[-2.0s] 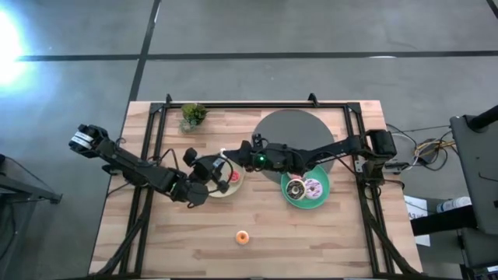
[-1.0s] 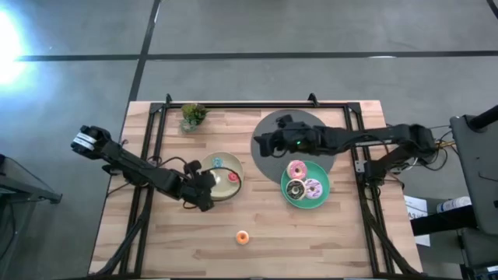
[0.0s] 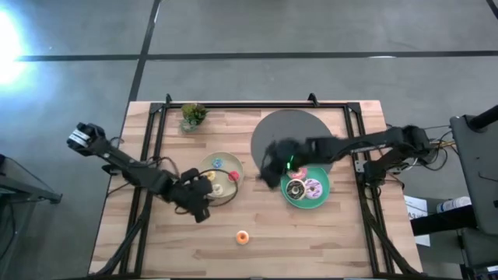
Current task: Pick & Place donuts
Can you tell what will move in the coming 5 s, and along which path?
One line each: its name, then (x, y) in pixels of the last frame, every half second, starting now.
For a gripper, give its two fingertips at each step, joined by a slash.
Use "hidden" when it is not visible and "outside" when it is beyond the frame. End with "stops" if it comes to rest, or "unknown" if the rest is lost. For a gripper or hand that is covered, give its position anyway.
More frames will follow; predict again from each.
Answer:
small pink-iced donut with orange underside: (243, 237) (243, 237) hidden hidden hidden (233, 224) hidden hidden (223, 185) (219, 182) (208, 175)
robot's left gripper: (212, 194)/(214, 200) (202, 200)/(205, 205) (195, 203)/(198, 208) (191, 198)/(193, 204) (191, 197)/(193, 203) (190, 196)/(192, 202) (190, 197)/(193, 203) (191, 197)/(193, 202) (193, 199)/(196, 203) (197, 191)/(197, 192) (194, 185)/(189, 181)
robot's right gripper: (255, 178)/(260, 172) (254, 229)/(254, 220) (244, 246)/(243, 239) (241, 244)/(241, 237) (245, 245)/(245, 238) (241, 240)/(242, 233) (234, 225)/(236, 219) (238, 224)/(239, 221) (229, 207)/(229, 206) (229, 176)/(229, 176) (211, 171)/(211, 171)

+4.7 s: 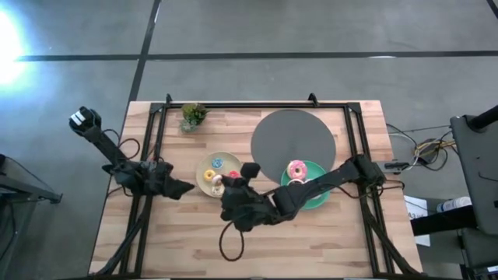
small pink-iced donut with orange underside: (217, 180) (202, 173) (197, 167) (196, 166) (194, 164) (193, 161) (194, 159) (195, 167) (197, 168) (199, 168) (204, 169)
robot's left gripper: (193, 186)/(189, 184) (194, 176)/(187, 171) (197, 166)/(189, 161) (199, 168)/(191, 163) (197, 166)/(187, 161) (196, 167)/(186, 162) (191, 160)/(182, 157) (198, 162)/(191, 158) (200, 163)/(193, 160) (200, 164)/(197, 163) (203, 163)/(202, 163)
robot's right gripper: (223, 175)/(223, 175) (207, 169)/(207, 169) (202, 163)/(202, 163) (201, 162)/(201, 162) (199, 160)/(199, 160) (198, 157)/(198, 157) (201, 160)/(201, 160) (201, 169)/(201, 169) (202, 171)/(202, 171) (205, 166)/(205, 166) (215, 166)/(219, 159)

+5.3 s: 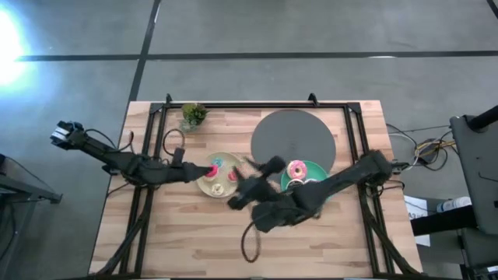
small pink-iced donut with orange underside: (211, 171) (217, 170) (222, 172) (223, 172) (224, 172) hidden hidden hidden (223, 167) (227, 169) (228, 183)
robot's left gripper: (212, 168)/(212, 168) (214, 168)/(216, 168) (218, 170)/(221, 170) (220, 171)/(223, 174) (222, 172)/(223, 178) (224, 172)/(225, 177) (227, 171)/(227, 173) (231, 168)/(231, 168) (221, 167)/(221, 167) (228, 168)/(228, 168) (222, 186)/(222, 186)
robot's right gripper: (233, 165)/(241, 157) (250, 160)/(259, 153) (252, 160)/(260, 153) (250, 160)/(257, 154) (255, 161)/(261, 155) (257, 160)/(263, 155) (260, 160)/(265, 155) (261, 159)/(266, 154) (261, 158)/(265, 154) (260, 164)/(264, 160) (239, 183)/(239, 177)

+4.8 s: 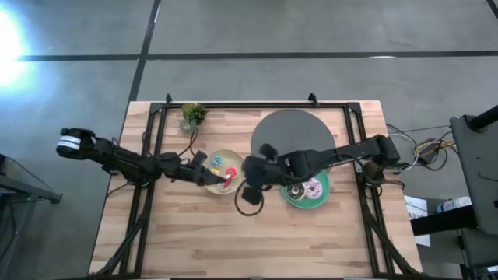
small pink-iced donut with orange underside: (228, 181) (228, 186) (228, 192) (229, 192) (230, 189) (234, 184) (237, 178) hidden hidden hidden hidden
robot's left gripper: (227, 178)/(227, 178) (220, 187)/(220, 187) (226, 193)/(226, 193) (227, 190)/(227, 190) (228, 188)/(228, 188) (230, 183)/(229, 184) (219, 181)/(218, 184) (207, 176)/(205, 179) (205, 180)/(204, 183) stops
robot's right gripper: (246, 174)/(248, 170) (235, 188)/(234, 180) (231, 194)/(228, 181) (233, 196)/(230, 185) (232, 193)/(230, 186) (233, 186)/(232, 185) (241, 176)/(241, 176) (235, 166)/(235, 165) (224, 160)/(224, 160) (227, 159)/(229, 157) (230, 160)/(234, 153)

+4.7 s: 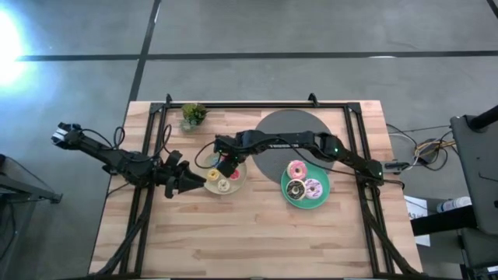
robot's left gripper: (204, 180)/(202, 183) (201, 184)/(200, 187) (199, 170)/(199, 174) (197, 181)/(195, 185) (199, 176)/(195, 180) (195, 165)/(192, 169) (196, 167)/(194, 171) (196, 169)/(194, 173) (196, 172)/(193, 175) (195, 176)/(192, 179) (195, 177)/(192, 181)
robot's right gripper: (231, 162)/(234, 158) (231, 165)/(235, 158) (260, 173)/(263, 168) (283, 175)/(285, 170) (296, 176)/(295, 171) (316, 165)/(315, 161) (317, 168)/(316, 164) (316, 168)/(315, 164) (316, 162)/(315, 158) stops

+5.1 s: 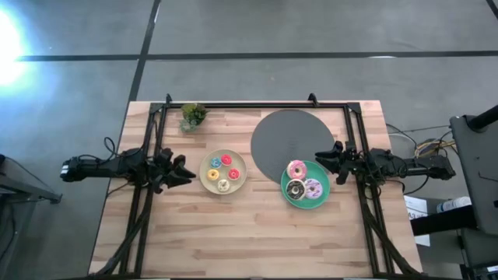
robot's left gripper: (194, 177)/(192, 181) (196, 167)/(195, 174) (197, 164)/(196, 171) stops
robot's right gripper: (315, 159)/(314, 155) (315, 159)/(315, 155) (315, 159)/(315, 155) (315, 159)/(315, 155) (315, 159)/(315, 155) (316, 172)/(316, 165) (315, 168)/(315, 161) stops

